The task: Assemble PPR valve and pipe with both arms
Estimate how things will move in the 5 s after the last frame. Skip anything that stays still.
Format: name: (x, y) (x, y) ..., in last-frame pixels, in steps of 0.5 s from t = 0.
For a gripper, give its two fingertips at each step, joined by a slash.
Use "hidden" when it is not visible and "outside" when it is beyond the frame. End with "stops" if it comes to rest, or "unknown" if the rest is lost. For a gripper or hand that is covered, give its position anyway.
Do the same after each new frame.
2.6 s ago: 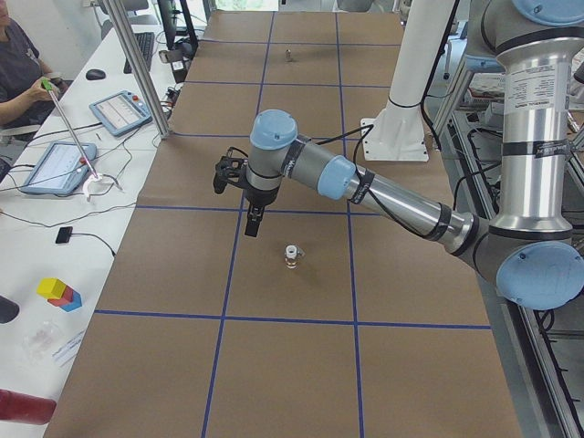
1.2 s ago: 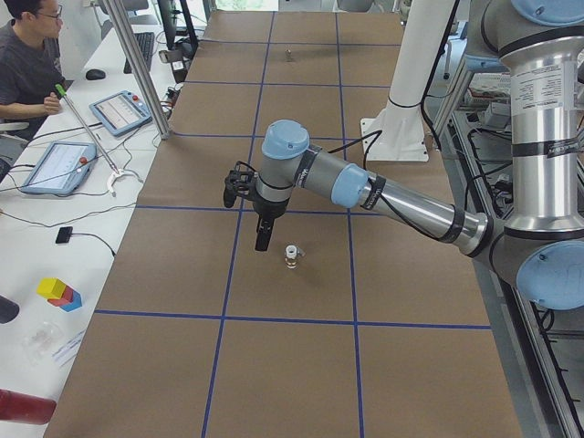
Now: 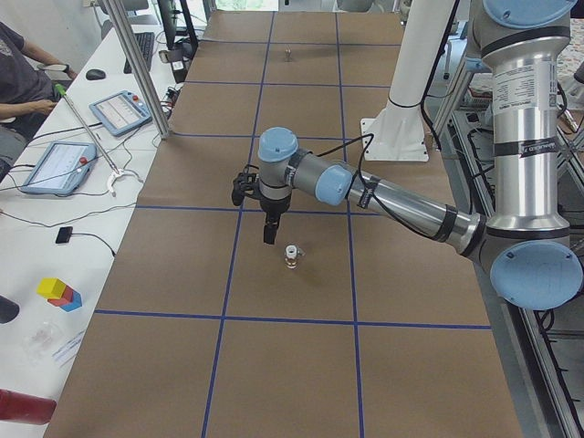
white and brass PPR valve: (292, 256) (292, 256) (292, 256) (292, 256) (292, 255) (291, 254) (275, 211) (267, 176) (270, 153) (272, 130) (273, 127)
robot's left gripper: (272, 242)/(278, 217) (274, 253)/(280, 229) (276, 261)/(282, 237) (285, 263)/(290, 240) (291, 263)/(295, 243) (290, 253)/(292, 243) (276, 222)/(277, 213) (265, 154)/(266, 147) (271, 125)/(272, 119) (274, 121)/(274, 115) (275, 123)/(275, 117)

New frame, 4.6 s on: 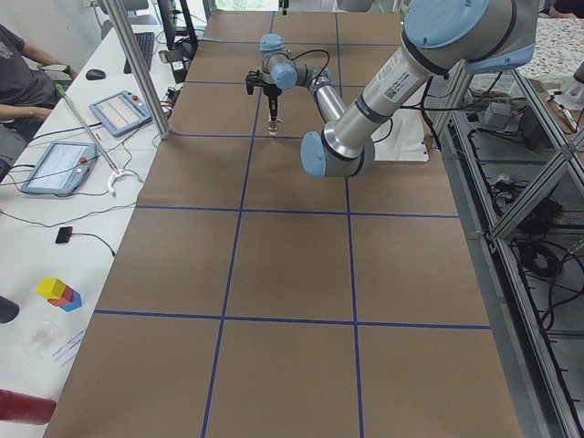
robot's left gripper: (274, 121)/(274, 116) (275, 123)/(275, 117) (275, 123)/(275, 118) (276, 124)/(275, 118) (276, 124)/(275, 119) (276, 125)/(275, 118) (276, 123)/(276, 113) (281, 132)/(281, 119) (279, 141)/(278, 128) stops
robot's right gripper: (286, 17)/(283, 9) (285, 18)/(283, 10) (285, 18)/(283, 11) (285, 19)/(283, 11) (285, 19)/(283, 12) (286, 19)/(283, 12) (286, 20)/(283, 13) (291, 28)/(288, 20) (291, 47)/(289, 38) (287, 57)/(288, 49) (288, 57)/(289, 50)

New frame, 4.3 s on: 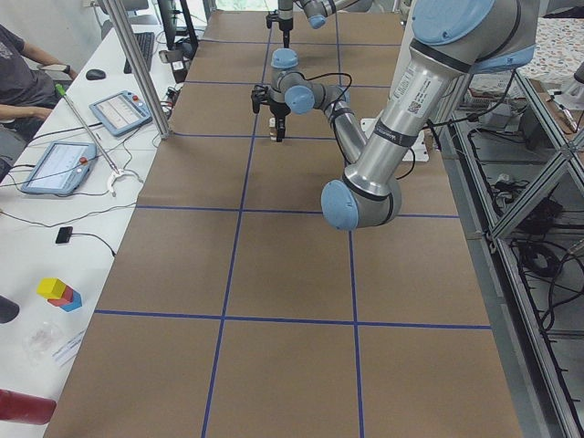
small metal pipe fitting: hidden hidden hidden hidden (273, 51) (267, 63) (259, 80) (261, 93) (266, 105) (268, 109) (270, 111)
robot's left gripper: (279, 142)/(278, 129) (279, 141)/(278, 128) (279, 141)/(278, 128) (279, 141)/(278, 128) (279, 141)/(278, 128) (275, 163)/(277, 150) (264, 186)/(270, 172) (250, 201)/(258, 187) (244, 208)/(254, 192) stops
robot's right gripper: (289, 55)/(289, 47) (287, 57)/(289, 50) (288, 56)/(289, 52) (289, 55)/(289, 52) (279, 54)/(279, 52) (259, 65)/(261, 63) (259, 87)/(261, 85) (262, 104)/(265, 102) (267, 108)/(269, 105) (270, 112)/(272, 109) (272, 113)/(274, 110)

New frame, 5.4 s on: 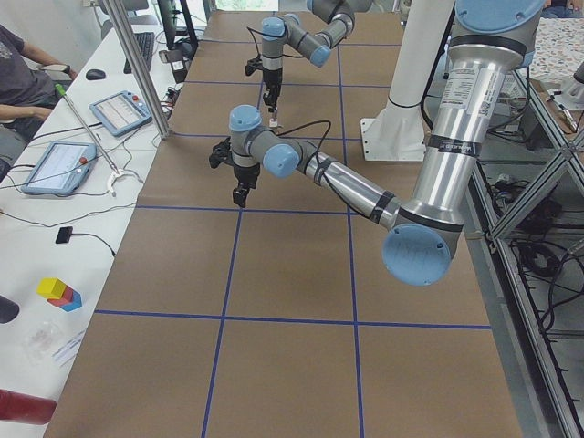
robot's right gripper: (272, 113)/(274, 110) (272, 113)/(274, 110) (272, 114)/(274, 111) (272, 114)/(275, 111) (272, 115)/(274, 112) (272, 116)/(275, 112) (273, 116)/(275, 112) (272, 116)/(275, 111) (271, 116)/(276, 110) (271, 115)/(276, 109) (270, 91)/(277, 84)

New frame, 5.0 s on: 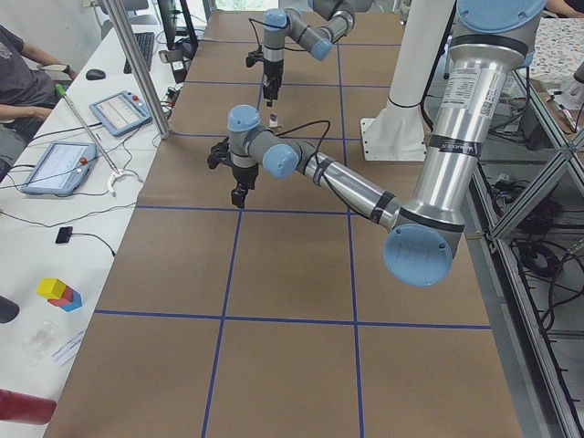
robot's left gripper: (240, 208)/(250, 190) (232, 225)/(244, 202) (225, 251)/(239, 226) (227, 252)/(240, 227) (232, 252)/(245, 226) (252, 256)/(263, 230) (259, 271)/(268, 242) (264, 273)/(273, 244) stops
robot's right gripper: (270, 91)/(277, 84) (273, 63)/(277, 55) (276, 31)/(277, 22) (281, 17)/(279, 10) (280, 9)/(278, 1) (285, 8)/(284, 0) (287, 5)/outside (288, 0)/outside stops

